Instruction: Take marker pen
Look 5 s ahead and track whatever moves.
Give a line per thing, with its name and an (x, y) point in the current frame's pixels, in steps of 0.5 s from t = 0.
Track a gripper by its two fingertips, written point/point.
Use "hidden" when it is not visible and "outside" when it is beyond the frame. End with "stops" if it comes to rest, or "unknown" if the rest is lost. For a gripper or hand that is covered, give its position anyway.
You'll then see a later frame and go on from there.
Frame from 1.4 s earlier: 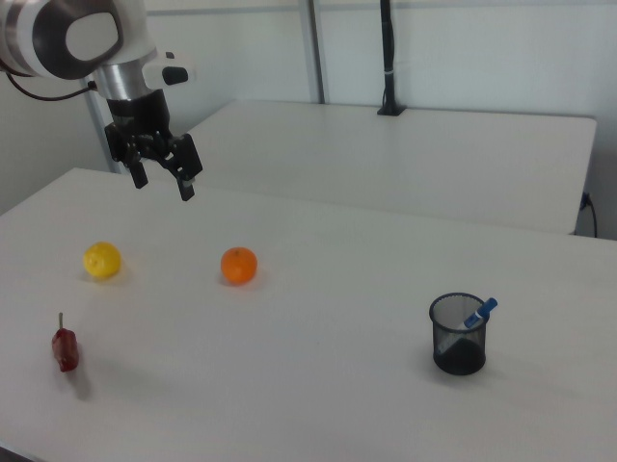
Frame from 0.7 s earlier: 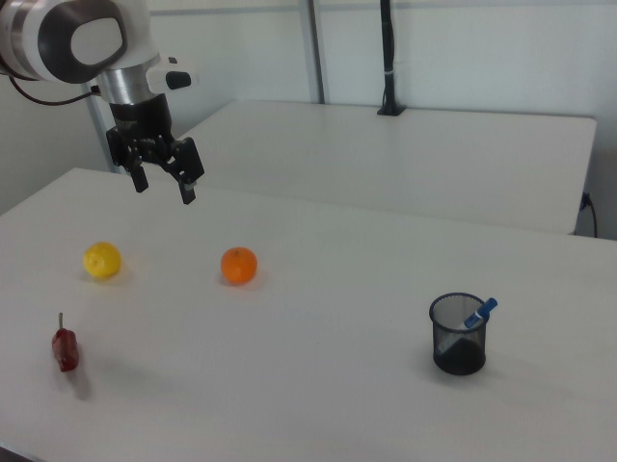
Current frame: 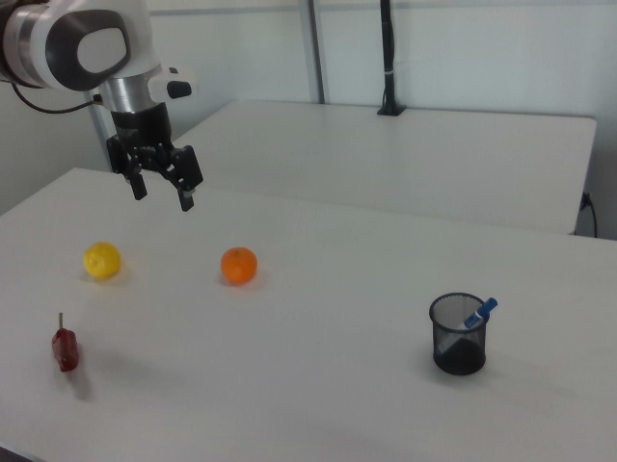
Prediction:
blue and white marker pen: (468, 327) (468, 327) (468, 327) (468, 327) (468, 327) (468, 327) (468, 327) (468, 327) (468, 327) (469, 324) (472, 313)
gripper: (186, 209)/(143, 199) (205, 203)/(164, 191) (280, 188)/(247, 174) (377, 195)/(347, 176) (430, 225)/(400, 204) (466, 256)/(442, 232) (484, 276)/(462, 252) (493, 302)/(473, 278) (500, 311)/(479, 286) (502, 313)/(484, 293) (498, 306)/(493, 300)

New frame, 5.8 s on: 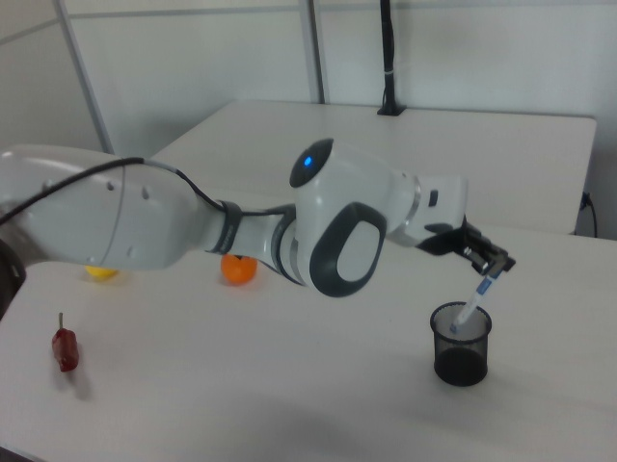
blue and white marker pen: (476, 297) (452, 217) (392, 197) (308, 217) (226, 237) (219, 263) (213, 288) (206, 312) stops
gripper: (508, 268)/(502, 261) (498, 171)/(492, 165) (409, 133)/(404, 128) (314, 160)/(308, 157) (251, 214)/(246, 211) (235, 256)/(229, 253) (233, 276)/(227, 274) (233, 284)/(221, 281) (241, 282)/(207, 273) (224, 254)/(191, 244) (215, 217)/(184, 200)

